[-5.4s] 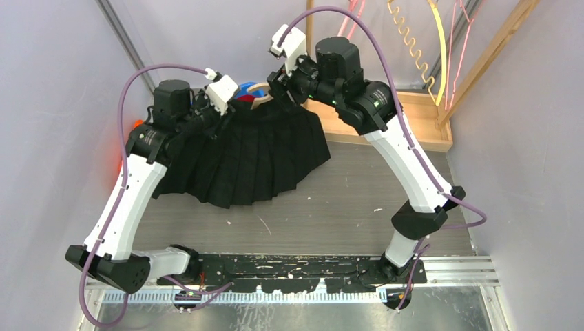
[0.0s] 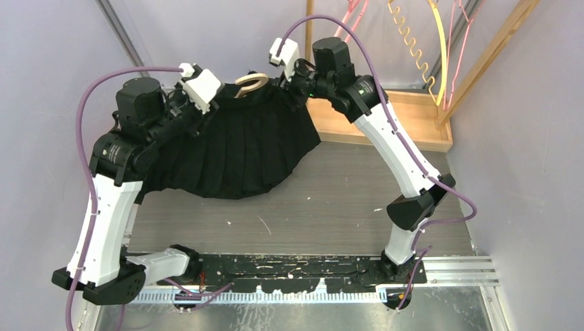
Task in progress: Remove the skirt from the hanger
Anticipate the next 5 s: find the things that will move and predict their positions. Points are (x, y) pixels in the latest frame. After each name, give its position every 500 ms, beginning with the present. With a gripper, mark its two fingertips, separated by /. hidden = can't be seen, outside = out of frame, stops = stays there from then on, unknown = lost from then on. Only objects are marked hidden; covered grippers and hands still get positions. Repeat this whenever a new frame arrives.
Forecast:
black pleated skirt: (228, 143) (230, 145) (232, 147) (233, 150) (242, 153) (253, 157) (249, 159) (243, 161) (238, 163) (236, 164) (234, 166)
beige wooden hanger: (248, 95) (251, 99) (253, 104) (255, 108) (255, 111) (255, 115) (251, 115) (246, 115) (241, 115) (238, 115) (234, 114)
robot's left gripper: (206, 98)/(217, 109) (207, 99)/(217, 110) (218, 101)/(219, 102) (227, 96)/(228, 97) (231, 113)/(236, 119) (230, 128)/(230, 129) (207, 93)/(207, 93) (207, 103)/(207, 103) (219, 119)/(220, 120) (227, 149)/(228, 149) (217, 117)/(217, 118)
robot's right gripper: (274, 97)/(282, 84) (264, 112)/(268, 104) (266, 140)/(266, 140) (278, 129)/(278, 129) (289, 127)/(289, 127) (285, 119)/(285, 119) (276, 141)/(276, 141) (282, 126)/(287, 116) (272, 111)/(281, 98) (265, 101)/(273, 94) (258, 104)/(265, 96)

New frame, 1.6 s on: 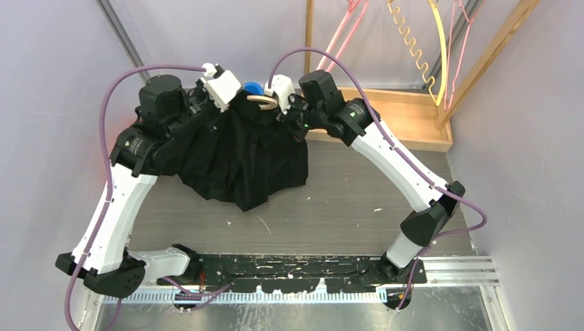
black pleated skirt: (234, 150) (244, 154) (254, 157) (248, 159) (242, 161) (238, 163) (236, 165) (232, 162) (219, 131) (219, 135) (220, 138)
beige wooden hanger: (255, 109) (255, 112) (255, 115) (250, 115) (245, 115) (241, 115) (237, 115) (232, 109) (222, 73) (224, 79) (225, 84)
robot's left gripper: (228, 97)/(229, 98) (229, 120)/(235, 126) (228, 124)/(228, 125) (206, 92)/(207, 93) (207, 105)/(207, 106) (220, 123)/(220, 123) (228, 153)/(229, 154) (211, 96)/(211, 97) (223, 82)/(224, 83) (234, 177)/(235, 177) (234, 173)/(235, 174)
robot's right gripper: (280, 129)/(280, 129) (287, 120)/(287, 120) (285, 126)/(285, 126) (274, 142)/(274, 142) (282, 122)/(288, 112) (268, 108)/(276, 95) (263, 102)/(270, 95) (259, 103)/(266, 96) (265, 105)/(271, 98) (266, 110)/(273, 104) (249, 114)/(255, 107)

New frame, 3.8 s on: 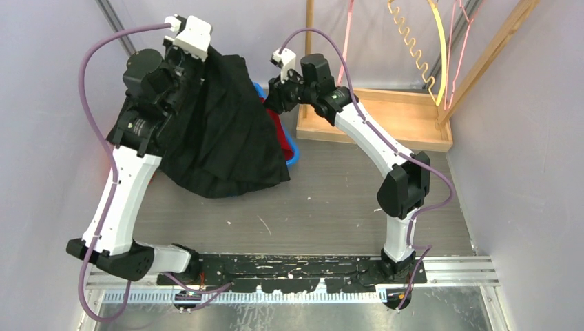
black pleated skirt: (219, 130) (219, 133) (220, 137) (220, 140) (220, 143) (221, 147) (221, 150) (221, 154) (222, 157) (222, 160) (222, 164)
beige wooden hanger: (222, 71) (223, 77) (224, 82) (226, 87) (227, 92) (228, 97) (229, 102) (231, 108) (232, 113) (233, 118) (234, 123)
robot's left gripper: (199, 43)/(200, 43) (235, 166)/(236, 166) (234, 175)/(235, 175) (233, 178)/(234, 178) (234, 181)/(234, 182) (235, 181)/(235, 181) (235, 181)/(236, 181) (235, 182)/(235, 182) (237, 180)/(238, 181) (240, 182)/(240, 182) (244, 184)/(244, 184)
robot's right gripper: (263, 106)/(270, 99) (267, 108)/(273, 102) (258, 115)/(265, 109) (239, 107)/(245, 100) (237, 113)/(242, 108) (225, 122)/(230, 117) (239, 130)/(244, 125) (252, 128)/(258, 122) (242, 116)/(248, 108) (231, 116)/(238, 106) (222, 122)/(229, 113)

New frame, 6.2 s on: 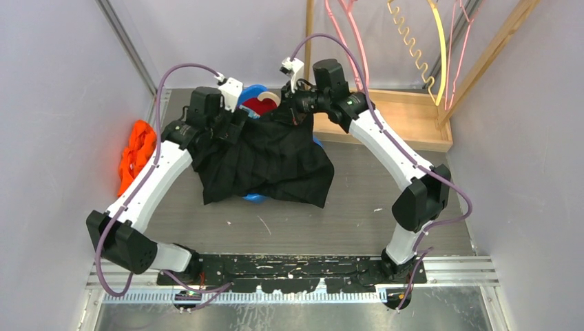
black pleated skirt: (265, 159) (268, 163) (272, 168) (276, 172) (276, 176) (277, 179) (282, 180) (286, 182) stops
beige wooden hanger: (265, 115) (269, 119) (273, 125) (278, 131) (279, 134) (280, 136) stops
robot's left gripper: (208, 115)/(236, 128) (206, 119)/(234, 131) (226, 113)/(249, 129) (243, 132)/(261, 143) (243, 127)/(261, 139) (243, 131)/(261, 143) (245, 133)/(261, 144) (258, 139)/(259, 140) (246, 129)/(246, 129) (222, 125)/(222, 125) (243, 128)/(251, 136)
robot's right gripper: (272, 117)/(273, 116) (281, 123)/(281, 122) (284, 123)/(285, 122) (289, 132)/(290, 131) (289, 147)/(293, 141) (287, 148)/(287, 147) (291, 147)/(291, 145) (296, 149)/(296, 147) (297, 146)/(297, 145) (301, 146)/(301, 145) (295, 145)/(296, 143)

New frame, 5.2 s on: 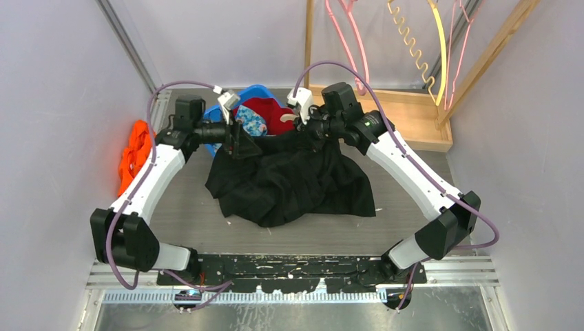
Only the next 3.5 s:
black pleated skirt: (288, 179) (287, 181) (287, 181) (287, 181) (286, 180) (285, 179) (266, 173) (261, 169)
beige wooden hanger: (284, 135) (285, 135) (285, 136) (285, 137) (286, 136) (286, 133) (275, 125) (270, 117)
robot's left gripper: (255, 141)/(262, 150) (266, 148)/(274, 157) (260, 125)/(271, 140) (270, 138)/(279, 152) (282, 149)/(282, 149) (271, 143)/(271, 143) (257, 136)/(257, 136) (250, 129)/(251, 130)
robot's right gripper: (294, 145)/(296, 142) (294, 145)/(295, 142) (292, 145)/(294, 143) (292, 145)/(294, 143) (296, 139)/(298, 137) (291, 136)/(293, 133) (284, 133)/(287, 129) (287, 149)/(293, 140)

